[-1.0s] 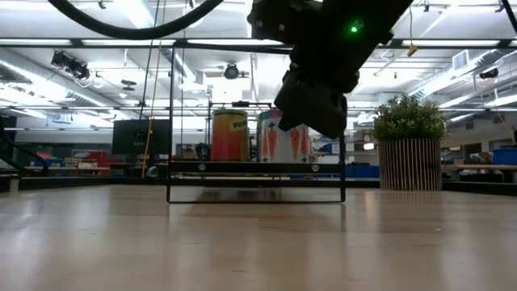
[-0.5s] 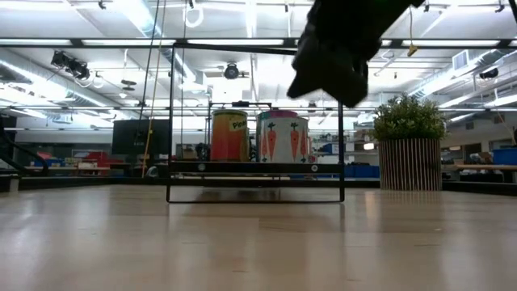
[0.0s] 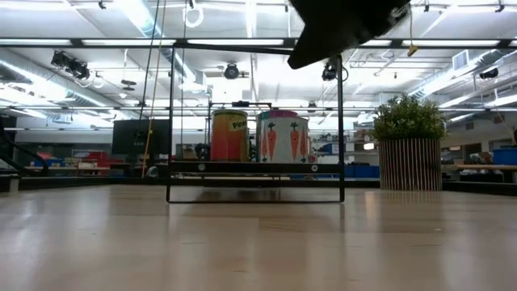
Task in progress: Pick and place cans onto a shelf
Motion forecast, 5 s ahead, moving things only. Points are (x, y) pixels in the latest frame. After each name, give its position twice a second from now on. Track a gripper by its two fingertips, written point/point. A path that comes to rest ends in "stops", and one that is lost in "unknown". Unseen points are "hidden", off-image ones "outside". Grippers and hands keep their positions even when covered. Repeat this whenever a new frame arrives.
robot's left gripper: outside outside outside outside outside outside outside outside (125, 27)/(125, 27) (111, 53)/(111, 52) (118, 101)/(118, 101)
robot's right gripper: (294, 68)/(294, 68) (181, 35)/(181, 35) (160, 126)/(160, 126) (196, 147)/(196, 147) (208, 148)/(208, 148) (228, 70)/(228, 70) outside (362, 24)/(362, 24) (368, 51)/(368, 51) (393, 73)/(392, 74) (394, 95)/(394, 95)

